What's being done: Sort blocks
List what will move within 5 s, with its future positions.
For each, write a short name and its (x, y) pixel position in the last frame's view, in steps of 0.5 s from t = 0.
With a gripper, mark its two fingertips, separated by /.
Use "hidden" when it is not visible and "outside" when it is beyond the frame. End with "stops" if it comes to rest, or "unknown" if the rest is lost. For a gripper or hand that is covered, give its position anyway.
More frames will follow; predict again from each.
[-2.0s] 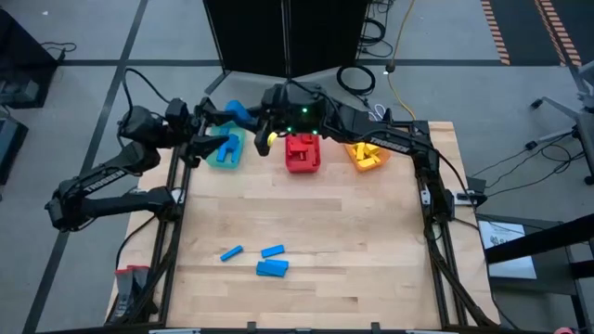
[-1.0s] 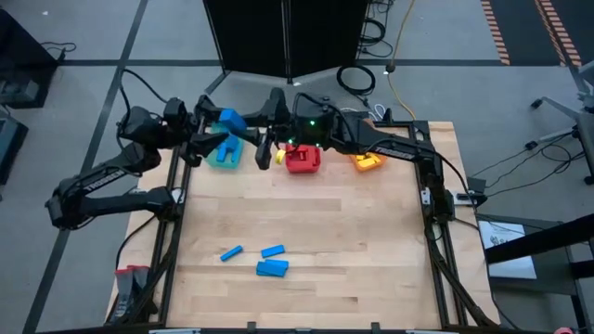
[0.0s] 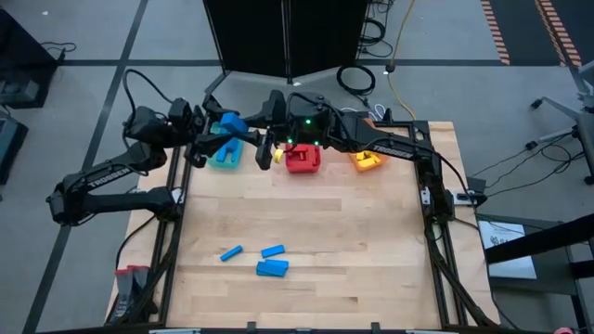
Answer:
blue rectangular block: (234, 123) (234, 124) (228, 121) (221, 117) hidden hidden (221, 160) stops
robot's left gripper: (239, 114)/(233, 134) (237, 116)/(236, 126) (237, 114)/(235, 123) (219, 115)/(225, 117) (215, 139)/(223, 141) (213, 153)/(221, 156) (227, 140)/(241, 147) (210, 170)/(219, 182) (206, 180)/(214, 195) (205, 174)/(215, 189) (198, 170)/(208, 184)
robot's right gripper: (234, 130)/(237, 123) (234, 132)/(237, 124) (237, 138)/(244, 118) (309, 131)/(319, 107) (332, 145)/(341, 122) (336, 154)/(345, 131) (335, 163)/(342, 139) (335, 167)/(341, 144) (294, 224)/(291, 202) (269, 240)/(264, 222) (271, 246)/(267, 226)

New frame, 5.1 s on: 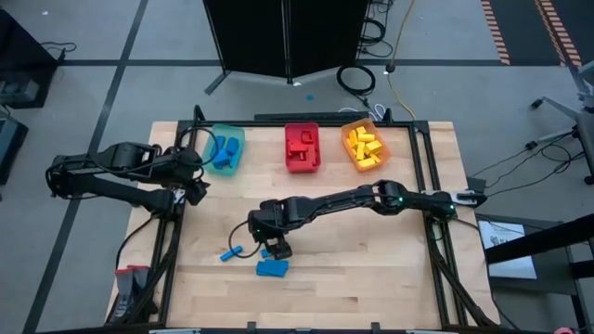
blue rectangular block: (272, 250) (272, 250) hidden (253, 212) (253, 155) (251, 139) (249, 138) (248, 141) (246, 146) stops
robot's left gripper: (198, 170)/(209, 184) (198, 170)/(209, 184) (198, 170)/(209, 184) (206, 163)/(217, 178) (216, 138)/(227, 153) (231, 125)/(234, 150) (228, 121)/(228, 150) (239, 123)/(239, 152) (248, 129)/(246, 157) (247, 130)/(246, 152) (246, 138)/(246, 147)
robot's right gripper: (271, 246)/(266, 226) (274, 254)/(269, 234) (278, 250)/(275, 237) (267, 228)/(266, 223) (256, 159)/(257, 153) (253, 130)/(255, 123) (252, 137)/(254, 130) (250, 147)/(252, 140) (250, 152)/(251, 144) stops

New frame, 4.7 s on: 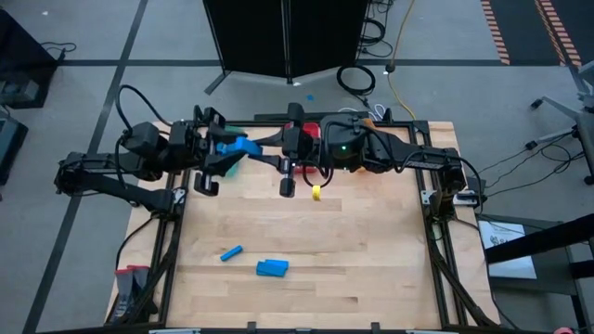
blue rectangular block: (248, 147) (248, 146) (227, 134) (214, 127) hidden (223, 150) (222, 148) stops
robot's left gripper: (247, 133)/(246, 149) (246, 137)/(245, 147) (232, 117)/(234, 125) (202, 125)/(209, 127) (214, 133)/(220, 134) (216, 134)/(221, 135) (222, 136)/(233, 140) (232, 161)/(239, 171) (221, 206)/(228, 216) (220, 229)/(226, 243) (225, 242)/(231, 256)
robot's right gripper: (250, 154)/(251, 146) (250, 154)/(251, 146) (277, 153)/(282, 129) (320, 135)/(329, 112) (326, 147)/(334, 124) (327, 150)/(335, 127) (329, 164)/(334, 142) (330, 165)/(334, 143) (331, 165)/(336, 143) (332, 166)/(337, 143) (336, 168)/(340, 145)

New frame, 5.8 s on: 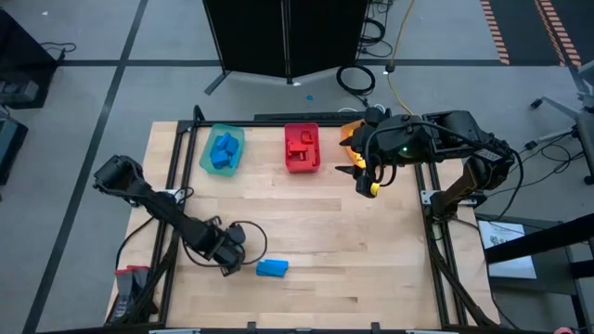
robot's left gripper: (229, 246)/(230, 249) (226, 161)/(229, 163) (217, 141)/(220, 142) (221, 141)/(224, 142) (219, 141)/(234, 148) (244, 175)/(246, 189) (226, 164)/(228, 177) (212, 163)/(211, 177) (206, 167)/(207, 181) stops
robot's right gripper: (336, 168)/(340, 145) (336, 167)/(340, 145) (336, 167)/(340, 146) (336, 168)/(341, 147) (327, 185)/(330, 163) (323, 198)/(325, 176) (281, 247)/(280, 226) (257, 270)/(262, 251) (264, 272)/(271, 255) (266, 272)/(272, 256) (270, 277)/(275, 261)

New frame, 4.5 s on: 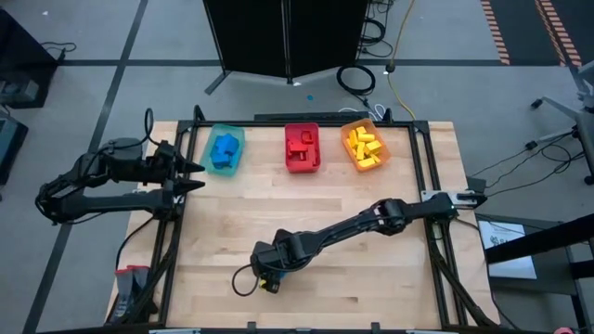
long blue block: (271, 268) hidden hidden (263, 261) (250, 202) (246, 171) (243, 146) (244, 144) (244, 140) (241, 136) (234, 136)
robot's left gripper: (205, 170)/(206, 184) (205, 170)/(206, 184) (205, 170)/(206, 184) (205, 169)/(206, 182) (207, 159)/(210, 170) (210, 139)/(206, 152) (235, 136)/(233, 148) (245, 136)/(246, 146) (244, 134)/(245, 136) (234, 125)/(236, 127) (224, 132)/(227, 134)
robot's right gripper: (266, 272)/(272, 256) (270, 277)/(275, 261) (275, 273)/(278, 263) (269, 266)/(271, 260) (255, 214)/(259, 208) (245, 159)/(251, 153) (245, 151)/(251, 146) (246, 150)/(252, 145) (248, 145)/(254, 140) (251, 142)/(255, 137) (282, 131)/(287, 124)

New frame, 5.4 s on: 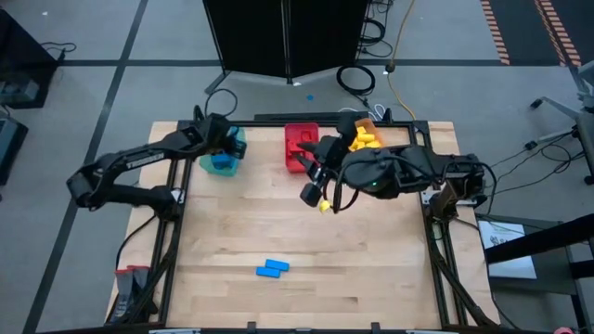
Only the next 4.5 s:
blue rectangular block: (277, 264) (277, 264) (277, 264) hidden hidden hidden hidden hidden (241, 182) (238, 155)
robot's left gripper: (231, 141)/(234, 142) (233, 148)/(238, 150) (234, 141)/(246, 148) (190, 120)/(193, 131) (173, 135)/(172, 145) (173, 135)/(173, 145) (174, 136)/(173, 146) (173, 136)/(173, 146) (182, 129)/(176, 140) (204, 124)/(194, 138)
robot's right gripper: (293, 150)/(297, 143) (297, 166)/(300, 158) (295, 203)/(299, 188) (269, 252)/(271, 238) (282, 269)/(285, 257) (280, 270)/(282, 258) (281, 264)/(282, 259) (273, 247)/(275, 243) (244, 185)/(247, 179) (237, 153)/(240, 148)

